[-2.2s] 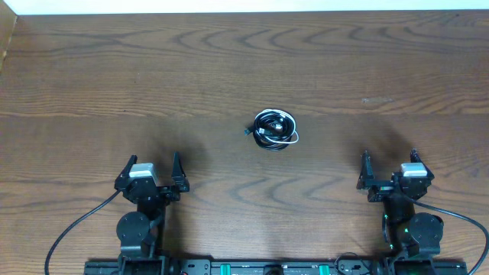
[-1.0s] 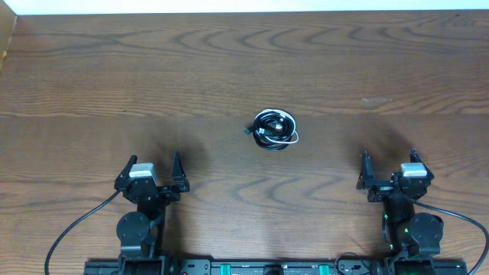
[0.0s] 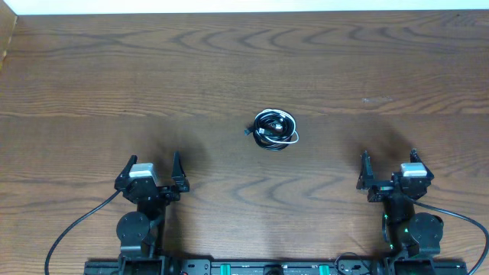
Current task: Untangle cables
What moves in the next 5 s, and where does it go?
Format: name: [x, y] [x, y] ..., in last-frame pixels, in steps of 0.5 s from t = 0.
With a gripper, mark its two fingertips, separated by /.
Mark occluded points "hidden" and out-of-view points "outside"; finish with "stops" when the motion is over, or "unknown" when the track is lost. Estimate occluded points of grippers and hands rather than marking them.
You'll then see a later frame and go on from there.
white cable: [278, 127] [278, 127] [278, 127] [278, 127] [278, 127] [278, 127] [278, 127] [278, 127] [281, 128] [278, 133] [266, 144]
black cable: [272, 130] [272, 130] [272, 130] [272, 130] [272, 130] [272, 130] [272, 130] [272, 130] [274, 129] [271, 136] [262, 153]
robot's left gripper: [137, 155]/[177, 154] [137, 155]/[177, 154] [137, 155]/[177, 154] [158, 147]/[193, 154] [175, 146]/[211, 154] [217, 137]/[253, 130] [234, 131]/[268, 116] [254, 142]/[283, 125] [273, 144]/[286, 136] [282, 129]/[283, 128] [270, 108]/[271, 107]

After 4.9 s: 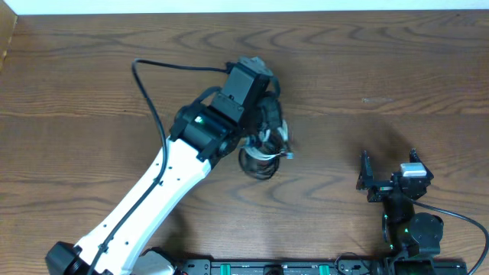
white cable: [267, 144] [265, 144] [263, 144] [263, 144] [263, 144] [261, 144] [260, 138] [260, 131] [256, 119] [249, 99] [243, 91]
black cable: [262, 153] [261, 153] [260, 153] [260, 154] [260, 154] [260, 154] [260, 152] [260, 151] [271, 146] [298, 138] [296, 147]
robot's left gripper: [273, 109]/[274, 109] [278, 88]/[279, 88] [279, 102]/[281, 102] [275, 108]/[276, 108] [274, 108]/[276, 108] [273, 111]/[275, 111] [273, 114]/[275, 113] [267, 110]/[269, 109] [203, 120]/[205, 119] [174, 127]/[176, 126] [150, 135]/[151, 134]
robot's right gripper: [364, 154]/[407, 152] [364, 154]/[407, 152] [364, 154]/[407, 152] [335, 172]/[364, 148] [328, 167]/[354, 148] [277, 168]/[296, 153] [270, 140]/[285, 129] [271, 134]/[271, 134] [313, 103]/[313, 103] [300, 74]/[300, 74] [330, 70]/[330, 70]

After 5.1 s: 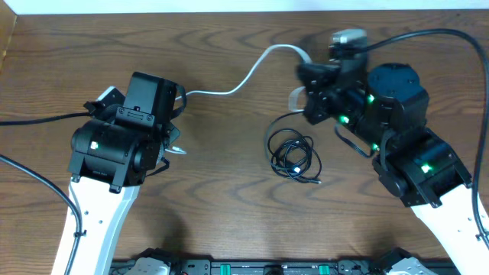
white cable: [241, 90] [246, 112] [251, 135] [237, 135] [231, 133] [229, 129] [235, 115] [283, 76] [340, 70] [368, 76] [371, 75]
black cable: [294, 150] [294, 154] [294, 157] [288, 154] [283, 150] [283, 150] [283, 148] [281, 150] [281, 150] [281, 150] [286, 149]
robot's left gripper: [149, 135]/[150, 133] [148, 137]/[150, 136] [137, 134]/[140, 131] [153, 125]/[154, 123] [202, 112]/[204, 112] [186, 123]/[188, 122] [146, 136]/[170, 123] [143, 140]/[173, 124] [144, 141]/[173, 124] stops
robot's right gripper: [298, 69]/[298, 69] [325, 98]/[325, 98] [297, 113]/[303, 111] [286, 119]/[308, 113] [259, 129]/[281, 124] [254, 129]/[254, 129] [274, 45]/[274, 45] [338, 4]/[338, 4] outside outside outside

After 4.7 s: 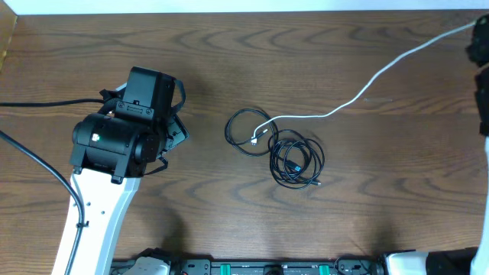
white cable: [371, 79] [371, 73] [371, 66] [371, 60] [383, 66] [386, 73] [294, 62] [232, 66] [232, 88] [235, 110] [236, 118]
black cable: [281, 150] [289, 148] [296, 147] [304, 146] stops
robot's left gripper: [144, 142]/[173, 126] [144, 144]/[173, 128] [150, 143]/[180, 128] [152, 144]/[182, 129] [153, 141]/[182, 127] [154, 140]/[183, 125] [152, 139]/[181, 124] [130, 145]/[157, 125] [139, 142]/[165, 122] [173, 139]/[199, 123] [206, 129]/[231, 120]
robot's right gripper: outside outside outside outside outside outside outside outside [259, 63]/[300, 54] [298, 57]/[339, 54] [295, 59]/[336, 56]

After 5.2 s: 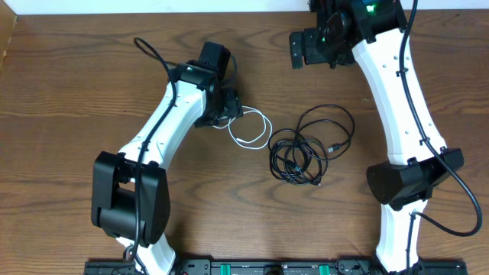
white cable: [236, 118] [236, 118] [236, 118] [235, 118] [217, 69] [202, 27] [198, 35] [158, 36] [117, 37] [93, 37] [93, 37]
robot's left gripper: [213, 115]/[238, 110] [212, 101]/[237, 104] [226, 117]/[243, 123] [229, 119]/[231, 120] [204, 30]/[206, 30] [190, 14]/[192, 13] outside [23, 67]/[50, 40] [81, 82]/[105, 58] [167, 94]/[187, 74] [213, 121]/[251, 119]

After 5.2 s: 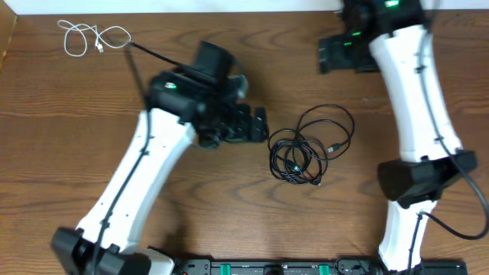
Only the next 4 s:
black cable: [306, 147] [306, 147] [306, 147] [305, 147] [310, 138] [281, 136] [248, 137] [222, 141] [196, 144]
robot's left gripper: [232, 136]/[270, 137] [271, 151]/[293, 152] [292, 154]/[310, 155] [296, 156]/[297, 156] [315, 99]/[317, 99] [255, 27]/[257, 27] [34, 16]/[37, 13] [83, 79]/[116, 52] [181, 122]/[217, 112]
robot's right gripper: [335, 67]/[379, 69] [424, 56]/[464, 79] stops

